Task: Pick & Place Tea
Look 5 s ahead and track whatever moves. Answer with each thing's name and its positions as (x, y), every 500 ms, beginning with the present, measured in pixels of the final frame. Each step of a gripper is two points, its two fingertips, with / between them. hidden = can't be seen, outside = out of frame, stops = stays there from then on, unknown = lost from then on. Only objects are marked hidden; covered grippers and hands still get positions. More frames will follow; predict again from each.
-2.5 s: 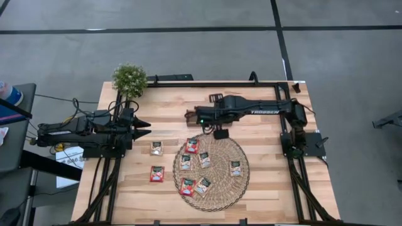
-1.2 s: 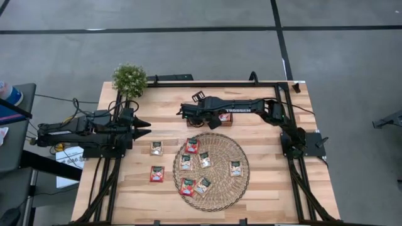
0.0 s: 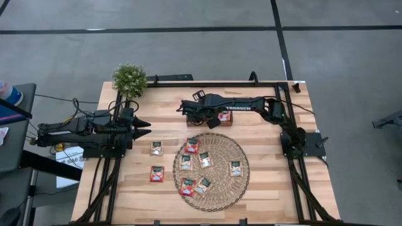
robot's left gripper: (151, 125)/(152, 131) (151, 125)/(152, 131) (151, 125)/(152, 130) (157, 127)/(157, 132) (180, 130)/(181, 136) (191, 137)/(192, 143) (192, 140)/(193, 146) (194, 135)/(195, 141) (193, 137)/(193, 142) stops
robot's right gripper: (206, 108)/(206, 108) (207, 109)/(205, 106) (214, 104)/(212, 100) (234, 113)/(236, 108) (247, 126)/(249, 122) (252, 127)/(253, 123) (257, 126)/(258, 122) stops

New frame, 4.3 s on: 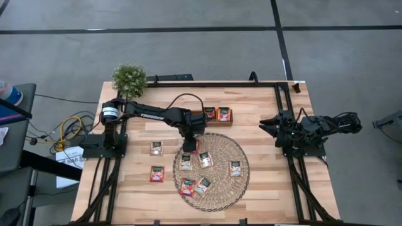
red tea packet: (192, 146) (192, 146) (193, 144) (194, 142) (198, 138) (208, 121) (209, 115) stops
robot's left gripper: (193, 137)/(193, 142) (191, 137)/(192, 143) (192, 138)/(192, 140) (192, 138)/(192, 138) (193, 134)/(193, 134) (205, 119)/(205, 119) (206, 107)/(206, 107) (205, 112)/(205, 112) stops

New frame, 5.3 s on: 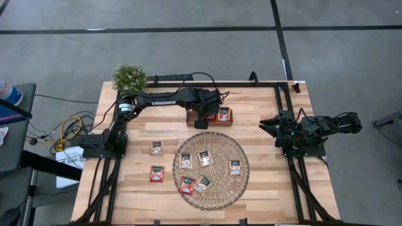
robot's left gripper: (206, 112)/(206, 112) (209, 110)/(209, 110) (208, 109)/(208, 109) (207, 105)/(207, 108) (180, 129)/(181, 132) (164, 152)/(164, 155) (157, 166)/(157, 170) (157, 163)/(158, 170) (157, 164)/(158, 171) (158, 166)/(158, 170) (157, 169)/(157, 169)

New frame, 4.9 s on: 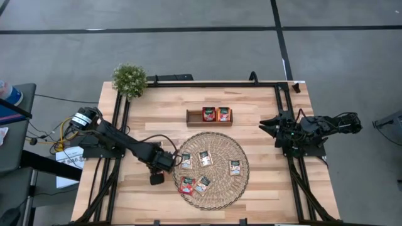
red tea packet: (157, 174) hidden hidden (197, 138) (198, 136) (198, 136) (196, 137) (198, 137) (193, 138) (195, 139) (198, 139)
robot's left gripper: (157, 169)/(157, 169) (169, 153)/(169, 153) (187, 134)/(187, 134) (197, 131)/(197, 131) (198, 129)/(198, 129) (197, 129)/(197, 129) (195, 130)/(195, 130) (198, 130)/(198, 130) (190, 131)/(190, 131) (195, 133)/(195, 133) (199, 133)/(199, 133)
robot's right gripper: (259, 126)/(259, 123) (259, 126)/(259, 123) (255, 128)/(255, 125) (231, 132)/(231, 129) (206, 135)/(206, 130) (198, 135)/(198, 130) (200, 135)/(200, 131) stops

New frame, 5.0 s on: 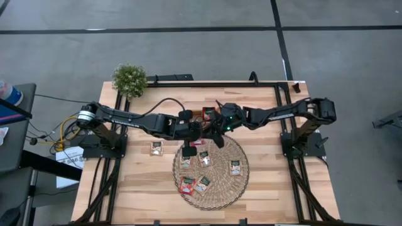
red tea packet: (198, 139) (197, 141) (197, 141) (197, 141) (197, 139) (202, 125) (206, 117) (209, 115) stops
robot's left gripper: (199, 133)/(199, 133) (198, 135)/(198, 135) (198, 135)/(198, 135) (198, 135)/(198, 135) (197, 131)/(198, 135) (181, 122)/(182, 128) (174, 128)/(176, 133) (166, 122)/(169, 128) stops
robot's right gripper: (201, 137)/(201, 134) (198, 137)/(198, 133) (198, 136)/(198, 135) (198, 136)/(198, 135) (198, 134)/(198, 134) (202, 121)/(202, 121) (210, 109)/(210, 109) (212, 108)/(212, 108) (211, 111)/(211, 111) stops

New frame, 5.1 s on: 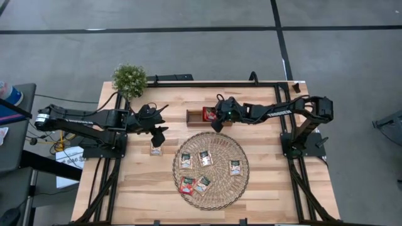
robot's left gripper: (166, 122)/(168, 127) (166, 122)/(168, 127) (166, 122)/(168, 127) (167, 124)/(169, 130) (167, 129)/(170, 133) (172, 142)/(175, 146) (182, 148)/(184, 154) (185, 160)/(186, 166) (184, 169)/(184, 175) (190, 177)/(189, 183) (191, 177)/(190, 183)
robot's right gripper: (213, 112)/(213, 112) (212, 113)/(212, 113) (212, 114)/(213, 111) (217, 117)/(218, 115) (235, 143)/(235, 140) (245, 140)/(246, 138) (257, 131)/(257, 129) (258, 135)/(257, 133) (257, 132)/(257, 131) stops

